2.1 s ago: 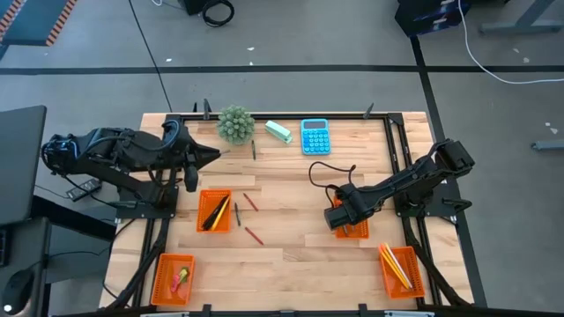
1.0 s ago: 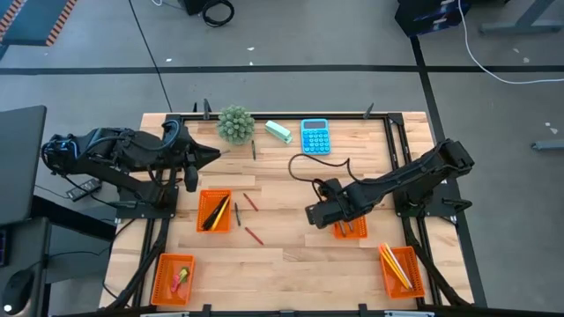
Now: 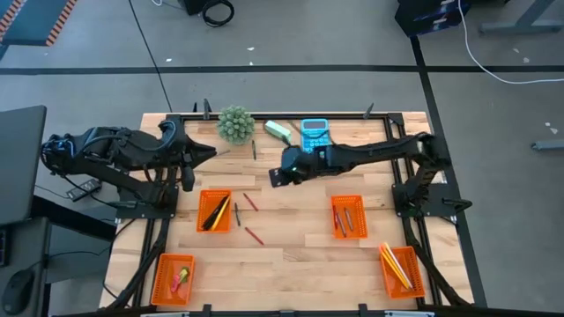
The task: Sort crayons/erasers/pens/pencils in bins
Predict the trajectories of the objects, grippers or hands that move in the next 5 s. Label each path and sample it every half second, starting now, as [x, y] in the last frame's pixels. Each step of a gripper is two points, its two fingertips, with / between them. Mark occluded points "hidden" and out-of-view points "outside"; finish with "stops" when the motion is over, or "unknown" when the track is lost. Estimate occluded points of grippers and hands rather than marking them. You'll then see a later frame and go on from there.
red crayon: [254, 235] [254, 235] [254, 235] hidden hidden [254, 235] hidden hidden hidden hidden [297, 220]
robot's left gripper: [216, 149]/[217, 152] [203, 141]/[205, 144] [203, 146]/[204, 149] [213, 158]/[214, 161] [219, 168]/[220, 171] [220, 171]/[221, 175] [219, 174]/[220, 177] stops
robot's right gripper: [276, 179]/[282, 178] [255, 206]/[260, 201] [252, 231]/[257, 226] [246, 235]/[251, 229] [258, 254]/[262, 247] [256, 246]/[260, 240] [262, 242]/[263, 240] [264, 238]/[265, 237] [290, 230]/[291, 228] [296, 230]/[298, 227] [285, 225]/[289, 221]

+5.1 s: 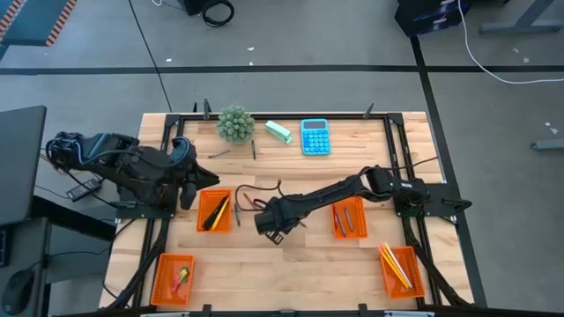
red crayon: [297, 220] [306, 217] [316, 214] [324, 212] [329, 212] hidden hidden [330, 210] stops
orange bin with crayons: [349, 217] [349, 217] [349, 217] [349, 217] [349, 217] [355, 218] [363, 220] stops
robot's left gripper: [218, 179]/[219, 182] [219, 185]/[219, 188] [219, 185]/[219, 188] [218, 187]/[218, 190] [218, 187]/[218, 190] [216, 191]/[216, 193] [216, 188]/[217, 190] [217, 185]/[217, 188] stops
robot's right gripper: [287, 223]/[291, 218] [291, 219]/[294, 214] [304, 215]/[309, 211] [309, 215]/[317, 208] [310, 219]/[319, 212] [317, 223]/[327, 217] [332, 217]/[342, 211] [325, 216]/[335, 212] [321, 203]/[331, 199] [325, 206]/[333, 203] [325, 210]/[332, 207]

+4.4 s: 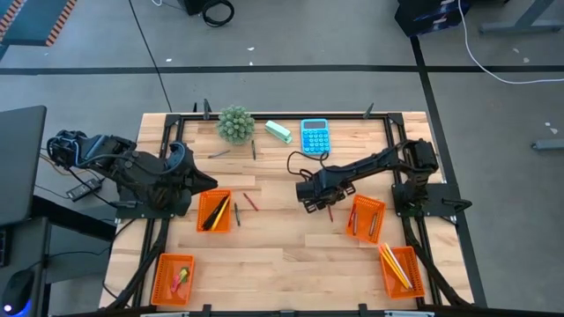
red crayon: [330, 210] [330, 210] [330, 210] [327, 213] [315, 220] [298, 226] [284, 231] [278, 232] stops
robot's left gripper: [217, 183]/[218, 186] [217, 183]/[217, 186] [215, 187]/[215, 190] [213, 190]/[213, 192] [212, 190]/[213, 193] [209, 189]/[209, 192] [209, 186]/[210, 189] [209, 187]/[210, 189] [207, 203]/[206, 207] [253, 222]/[248, 228] [268, 229]/[262, 231]
robot's right gripper: [325, 205]/[333, 201] [325, 210]/[332, 207] [324, 210]/[331, 207] [325, 210]/[328, 209] [316, 215]/[319, 213] [297, 229]/[301, 228] [280, 233]/[287, 230] [283, 233]/[290, 231] [285, 220]/[290, 218] [316, 211]/[321, 208] [327, 214]/[333, 212]

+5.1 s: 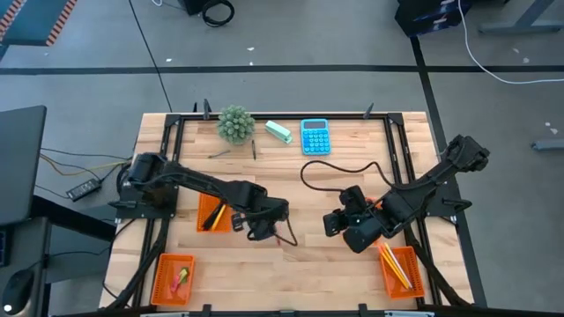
red crayon: [276, 232] [276, 232] [276, 232] hidden hidden hidden hidden [276, 265] [261, 292] [250, 310] [250, 311]
robot's left gripper: [269, 224]/[264, 225] [277, 225]/[272, 227] [274, 228]/[270, 229] [278, 230]/[274, 232] [276, 231]/[273, 233] [274, 231]/[273, 232] [278, 222]/[277, 223] [286, 210]/[286, 210] [250, 251]/[247, 254] [250, 266]/[248, 270] [245, 268]/[244, 270]
robot's right gripper: [327, 216]/[333, 215] [326, 214]/[332, 213] [326, 212]/[332, 211] [326, 213]/[332, 212] [326, 213]/[332, 212] [326, 213]/[332, 212] [332, 227]/[338, 225] [333, 216]/[337, 213] [333, 219]/[338, 216] [340, 231]/[345, 228] [341, 237]/[346, 234]

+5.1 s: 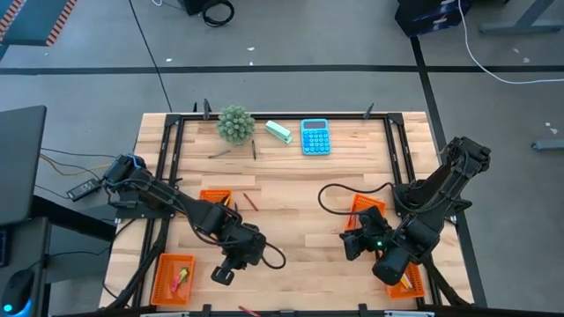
robot's left gripper: [245, 268]/[244, 270] [238, 279]/[235, 284] [238, 284]/[233, 296] [238, 300]/[233, 312] [246, 302]/[242, 312] [253, 306]/[249, 315] [252, 301]/[248, 310] [258, 310]/outside [251, 310]/outside [251, 308]/[248, 315] [251, 309]/[249, 315]
robot's right gripper: [341, 236]/[346, 233] [340, 235]/[345, 232] [339, 232]/[344, 230] [332, 223]/[337, 222] [331, 223]/[336, 219] [334, 223]/[338, 219] [333, 221]/[338, 218] [334, 222]/[338, 218] [332, 226]/[336, 222] [326, 236]/[330, 233] [325, 238]/[330, 234]

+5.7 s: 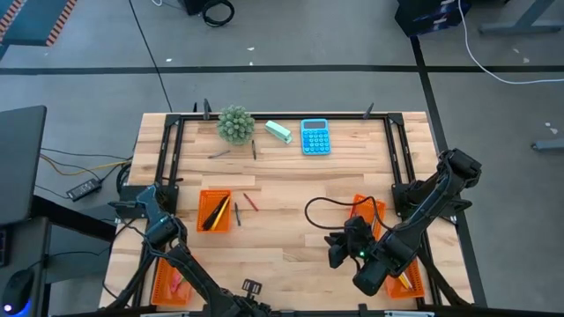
red crayon: hidden hidden hidden hidden [316, 255] [324, 243] [326, 224] [323, 205] [324, 203] hidden hidden
robot's left gripper: [252, 308]/[251, 311] [250, 297]/[249, 300] [256, 279]/[255, 282] [270, 266]/[270, 269] [301, 258]/[301, 261] [323, 249]/[324, 251] [327, 221]/[327, 223] [323, 205]/[323, 208] [324, 201]/[325, 204] [325, 197]/[325, 200] [325, 196]/[325, 199]
robot's right gripper: [326, 238]/[330, 235] [324, 239]/[329, 236] [329, 248]/[333, 245] [348, 271]/[351, 266] [348, 260]/[349, 256] [341, 242]/[344, 236] [343, 217]/[347, 210] [334, 200]/[342, 192] [324, 192]/[334, 185] [323, 190]/[330, 185] [326, 188]/[327, 187]

